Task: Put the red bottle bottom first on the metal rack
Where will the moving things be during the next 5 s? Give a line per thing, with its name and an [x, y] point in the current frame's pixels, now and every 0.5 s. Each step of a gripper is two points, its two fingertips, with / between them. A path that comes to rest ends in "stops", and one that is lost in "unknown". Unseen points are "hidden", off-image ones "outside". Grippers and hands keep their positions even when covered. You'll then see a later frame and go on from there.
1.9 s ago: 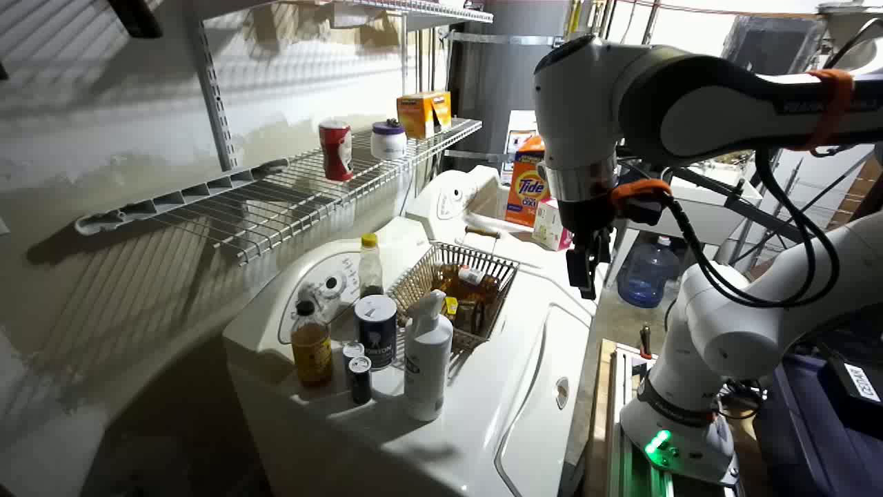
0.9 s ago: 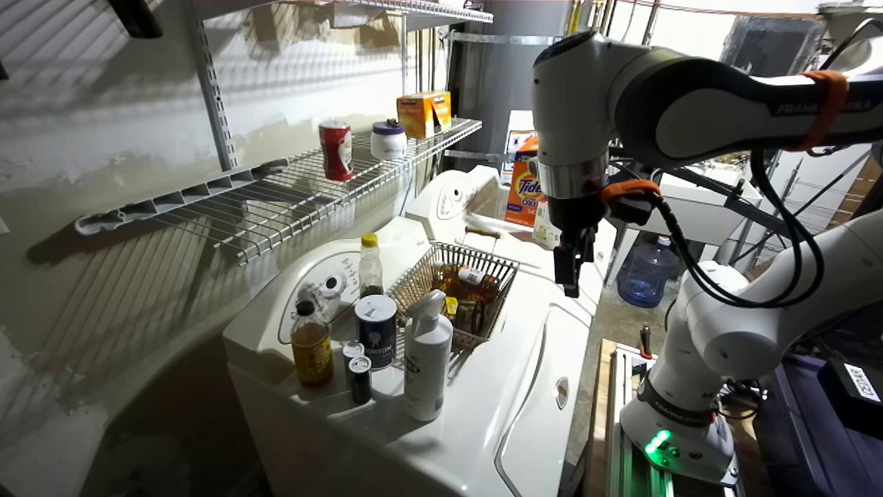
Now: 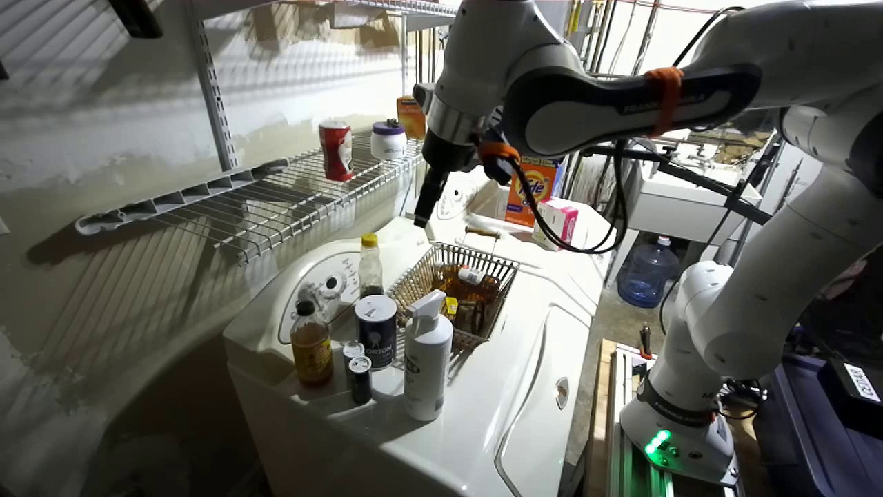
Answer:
gripper: [433, 195]/[420, 224] [413, 175]/[398, 204] [412, 162]/[395, 189] [390, 157]/[368, 173] [369, 155]/[347, 165] [361, 143]/[338, 153] [363, 137]/[341, 149] [357, 133]/[335, 145] [350, 134]/[331, 145] [343, 134]/[330, 144] [342, 134]/[332, 150]

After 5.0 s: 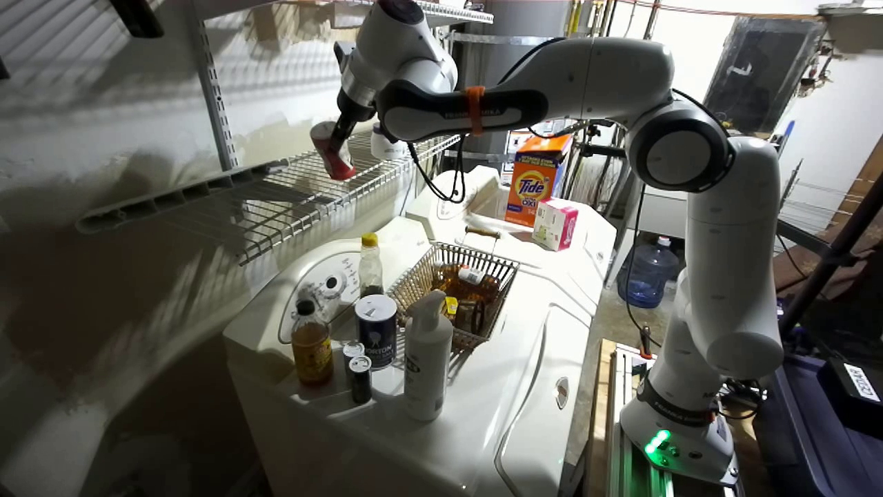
red bottle: [333, 150] [323, 159] [314, 167] stops
gripper: [342, 134]/[332, 150] [341, 135]/[338, 155] [344, 143]/[343, 170] [346, 154]/[346, 185] [353, 135]/[343, 162] [362, 131]/[344, 153] [369, 135]/[344, 152] [376, 141]/[342, 148] [371, 155]/[333, 152] [357, 161]/[320, 147] [338, 162]/[305, 140]

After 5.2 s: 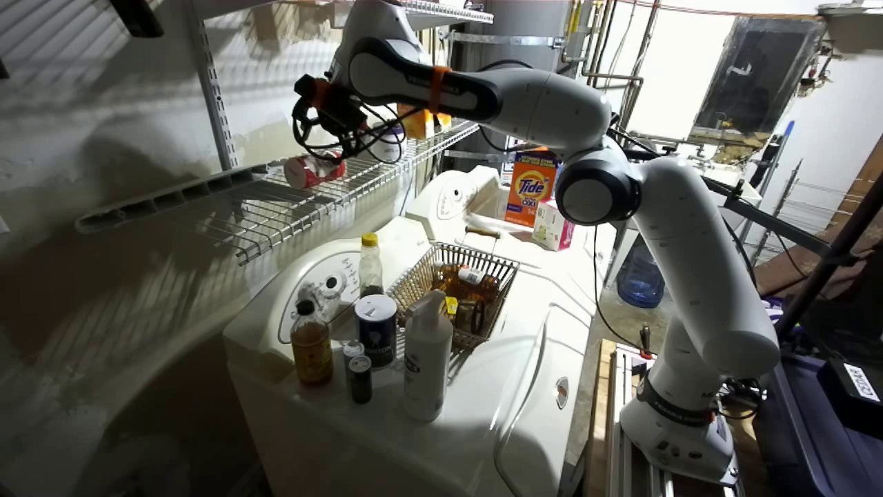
red bottle: [316, 168] [320, 167] [322, 164] [317, 155] [308, 143] [301, 134] [308, 130] [315, 132] [318, 136] [312, 133] [310, 133]
gripper: [339, 163]/[306, 141] [351, 174]/[317, 157] [344, 174]/[317, 162] [344, 156]/[315, 146] [326, 135]/[296, 130] [308, 116]/[279, 116] [316, 109]/[290, 112] [326, 119]/[301, 122] [326, 122]/[301, 125] [318, 119]/[294, 124] [313, 118]/[293, 126]

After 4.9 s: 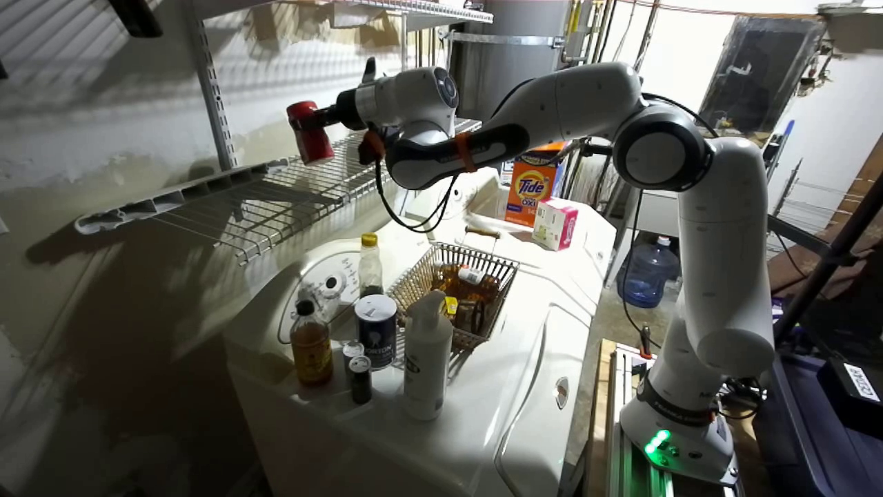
red bottle: [310, 133] [310, 138] [325, 139] [336, 140] [342, 145] [347, 144] [348, 147] stops
gripper: [314, 117]/[294, 126] [311, 122]/[293, 132] [327, 121]/[312, 133] [337, 121]/[322, 133] [344, 130]/[330, 142] [348, 128]/[333, 140] [346, 130]/[326, 146] [346, 120]/[326, 136] [347, 111]/[327, 129] [349, 94]/[330, 114] [360, 85]/[342, 109]

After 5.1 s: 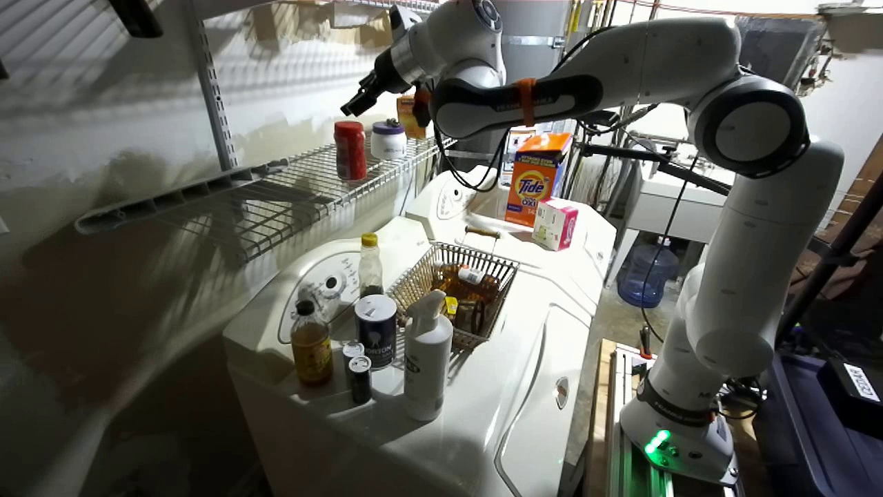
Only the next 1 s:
gripper: [361, 87]/[344, 111] [375, 91]/[359, 116] [377, 104]/[360, 126]

